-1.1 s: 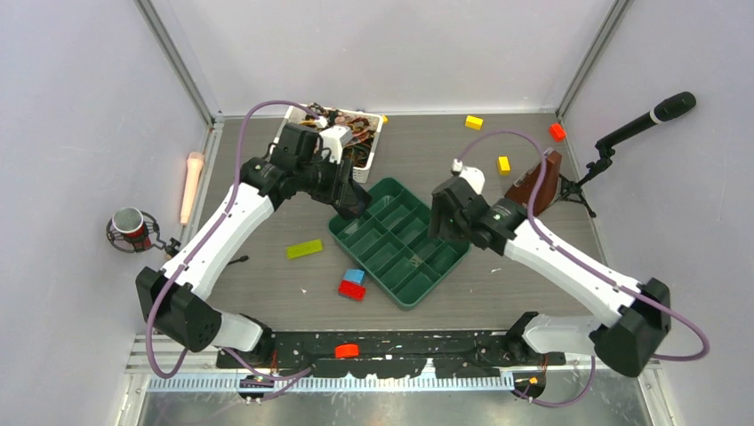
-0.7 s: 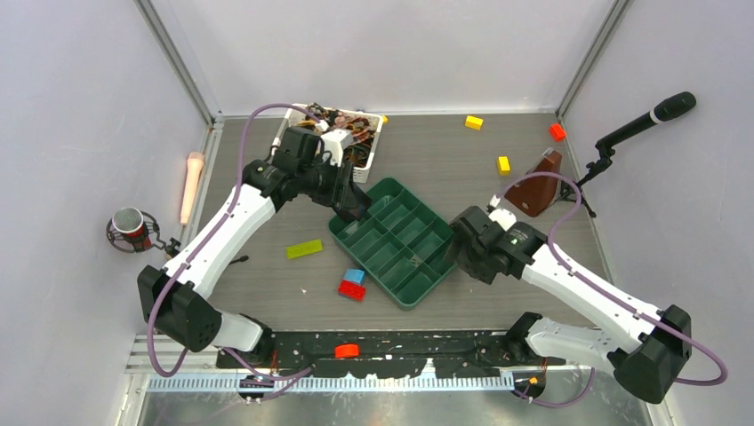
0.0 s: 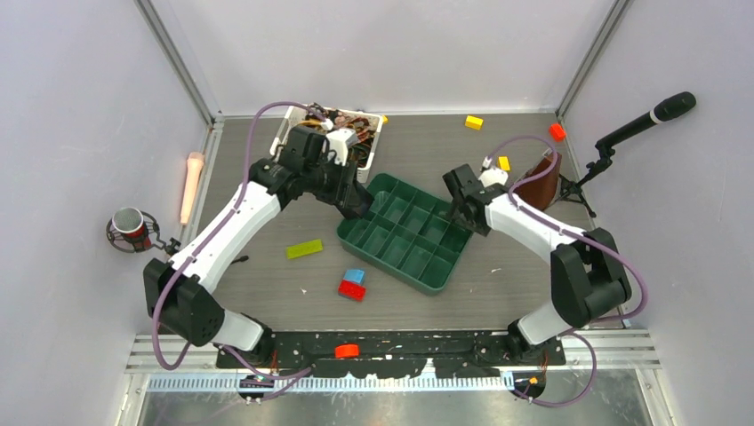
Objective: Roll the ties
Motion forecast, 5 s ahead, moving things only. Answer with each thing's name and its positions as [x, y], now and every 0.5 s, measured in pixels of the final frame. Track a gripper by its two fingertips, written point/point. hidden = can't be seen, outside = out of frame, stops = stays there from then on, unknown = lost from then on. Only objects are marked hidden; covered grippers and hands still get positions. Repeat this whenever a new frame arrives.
dark rolled tie: [356, 201] [390, 185] [401, 183] [411, 182] [408, 189] [405, 197] [403, 201] stops
robot's left gripper: [348, 197]/[361, 201] [383, 180]/[395, 184] [398, 183]/[409, 186] [405, 182]/[417, 185] [414, 188]/[425, 191] [401, 192]/[413, 196] [394, 193]/[406, 197] stops
robot's right gripper: [458, 217]/[480, 227] [463, 198]/[487, 209] [466, 209]/[490, 220] [466, 210]/[490, 220] stops

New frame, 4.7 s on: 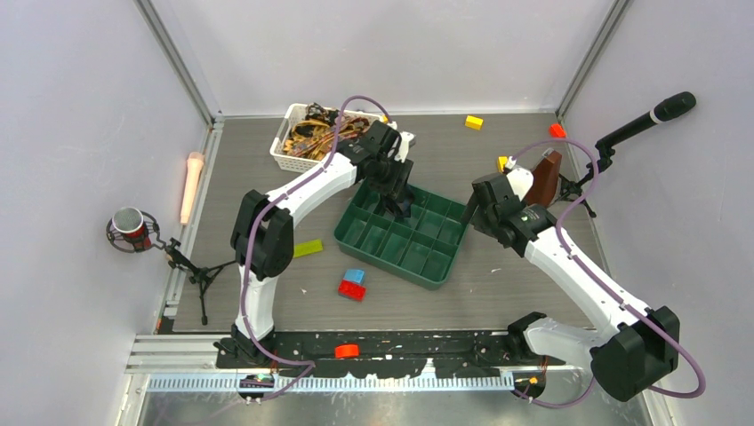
dark rolled tie: [399, 205] [399, 205] [395, 203] [391, 201] [389, 200] stops
robot's left gripper: [390, 193]/[402, 198] [388, 193]/[401, 198] [384, 190]/[397, 195] [383, 190]/[396, 194] [379, 189]/[392, 193] [380, 191]/[393, 196] [378, 190]/[391, 194] [374, 191]/[388, 196] stops

